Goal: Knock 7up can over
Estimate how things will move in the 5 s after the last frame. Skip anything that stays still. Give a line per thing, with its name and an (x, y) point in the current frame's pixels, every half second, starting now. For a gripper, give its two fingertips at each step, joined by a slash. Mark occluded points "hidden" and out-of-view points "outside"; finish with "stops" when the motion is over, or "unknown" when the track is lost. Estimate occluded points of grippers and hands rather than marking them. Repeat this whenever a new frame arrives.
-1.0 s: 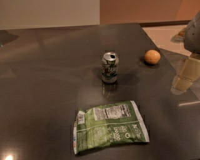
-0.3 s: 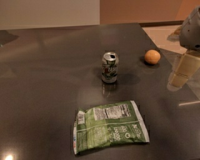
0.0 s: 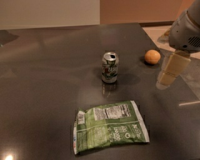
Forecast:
7up can: (110, 68) (110, 68) (110, 68) (110, 68) (110, 68) (110, 68) (110, 65) (112, 61) (112, 61) (113, 65) (113, 68)
robot gripper: (161, 87)/(158, 40) (140, 86)/(141, 44) (125, 85)/(128, 47) (114, 83)/(120, 47) (108, 80)/(114, 49) (105, 74)/(110, 53) (107, 67)/(109, 52) (108, 64)/(109, 49) (109, 65)/(108, 51) (110, 70)/(107, 56) (111, 74)/(107, 60)

